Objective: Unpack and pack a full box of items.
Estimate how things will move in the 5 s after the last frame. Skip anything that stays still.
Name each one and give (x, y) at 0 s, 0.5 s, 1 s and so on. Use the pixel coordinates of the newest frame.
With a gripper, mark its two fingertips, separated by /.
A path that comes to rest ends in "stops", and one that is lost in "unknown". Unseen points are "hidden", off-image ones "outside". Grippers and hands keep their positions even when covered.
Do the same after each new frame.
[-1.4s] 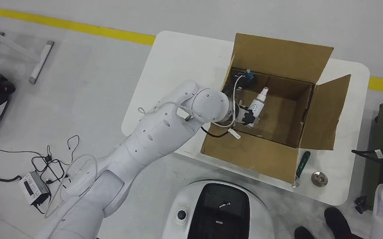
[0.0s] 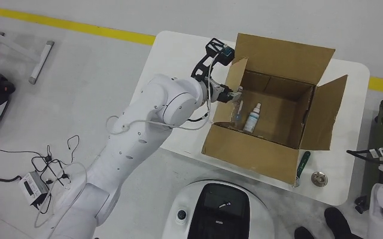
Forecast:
cardboard box: (266, 109) (265, 110) (264, 111) (268, 109) (267, 108) (256, 110) stops
white spray bottle: (253, 119) (253, 120) (253, 120) (272, 123) (287, 126) (279, 125) stops
clear bottle with blue label: (235, 106) (234, 105) (232, 104) (256, 110) (275, 116) (267, 117) stops
left gripper: (241, 94)/(231, 95) (236, 96)/(228, 97) (230, 97)/(226, 99) (220, 96)/(217, 99) (206, 99)/(204, 101) (204, 99)/(193, 102) (212, 93)/(179, 75) stops
right gripper: outside outside (381, 109)/(382, 106) (380, 108)/(382, 105) (377, 108)/(380, 103) (373, 100)/(378, 97) (327, 136)/(369, 140) (322, 142)/(363, 137) (316, 172)/(347, 158) (316, 179)/(338, 166) (316, 181)/(332, 171)

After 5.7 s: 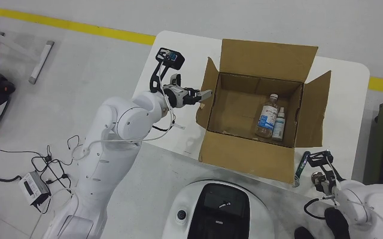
round metal flange: (320, 179) (320, 179) (341, 163) (362, 132) (358, 100) (300, 90) (257, 104) (249, 116) (248, 120) stops
right gripper: (314, 180)/(326, 174) (314, 180)/(325, 174) (336, 165)/(347, 159) (357, 135)/(368, 127) (353, 105)/(365, 96) (296, 97)/(307, 87) (253, 110)/(262, 101) (243, 118)/(256, 109) (239, 120)/(258, 106) (288, 94)/(311, 83) (339, 67)/(363, 62)

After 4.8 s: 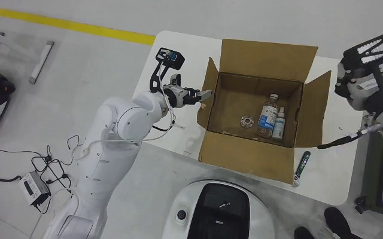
right gripper: (339, 67)/(363, 62) outside (354, 182)/(367, 169) (332, 179)/(345, 171) (312, 174)/(325, 169) (300, 168)/(314, 160) (297, 168)/(312, 156) (295, 168)/(309, 161) (295, 169)/(308, 162) (295, 169)/(306, 166) (296, 169)/(304, 169)

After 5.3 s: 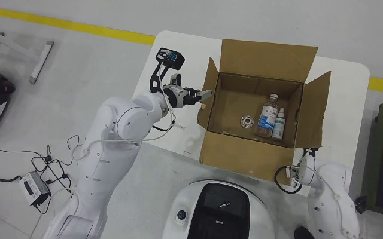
green-handled adjustable wrench: (300, 169) (308, 165) (321, 156) (337, 143) (346, 134) (355, 123) (362, 99) (308, 110) (263, 116) (246, 110) (240, 111)
right gripper: (296, 169)/(302, 170) (304, 167)/(311, 167) (317, 158)/(324, 157) (332, 145)/(339, 144) (341, 136)/(349, 135) (350, 126)/(359, 123) (356, 104)/(365, 100) (302, 115)/(311, 111) (259, 122)/(266, 117) (242, 116)/(249, 113) (233, 110)/(247, 107)

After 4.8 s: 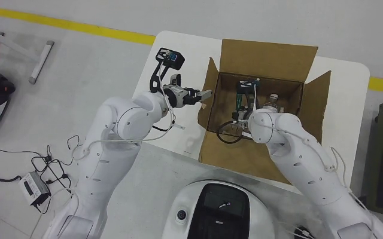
green-handled adjustable wrench: (238, 110) (243, 111) (246, 112) stops
left gripper: (212, 92)/(179, 75) (212, 92)/(179, 75) (212, 92)/(179, 75) (212, 92)/(179, 75) (208, 91)/(175, 74) (211, 94)/(183, 79) (218, 101)/(201, 90) (226, 107)/(220, 100) (228, 112)/(226, 107) (227, 106)/(226, 100) (214, 119)/(186, 98)
right gripper: (234, 115)/(241, 113) (232, 103)/(257, 99) (261, 91)/(286, 85) (319, 92)/(330, 88) (355, 99)/(355, 101) (351, 103)/(348, 107) (326, 106)/(326, 108) (300, 110)/(304, 108) (301, 105)/(308, 102) (304, 102)/(311, 99) (309, 99)/(317, 97)

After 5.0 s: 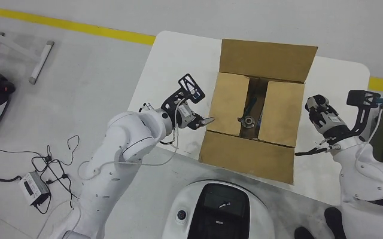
cardboard box: (256, 110) (256, 110) (256, 110) (256, 110) (259, 109) (264, 101) (267, 97) (267, 97) (259, 96) (248, 96) (248, 96)
clear bottle with blue label: (267, 117) (267, 117) (267, 117) (267, 117) (269, 115) (273, 112) (275, 110) hidden hidden hidden hidden
green-handled adjustable wrench: (246, 112) (246, 112) (246, 112) (246, 112) (248, 111) (253, 106) (256, 103) (256, 103) (249, 103) (240, 102) (240, 102)
left gripper: (214, 119)/(186, 98) (206, 121)/(189, 120) (197, 123)/(192, 142) (204, 126)/(202, 152) (214, 126)/(211, 152) (218, 109)/(219, 136) (224, 88)/(228, 117) (226, 80)/(229, 110) (219, 77)/(224, 107) (211, 76)/(219, 105) (211, 75)/(220, 107)
right gripper: (309, 99)/(317, 97) (310, 99)/(318, 97) (311, 99)/(319, 96) (312, 99)/(321, 97) (311, 100)/(320, 98) (311, 98)/(320, 96) (338, 94)/(347, 92) (329, 105)/(337, 102) (308, 113)/(315, 110) (302, 108)/(309, 107) (297, 70)/(304, 78)

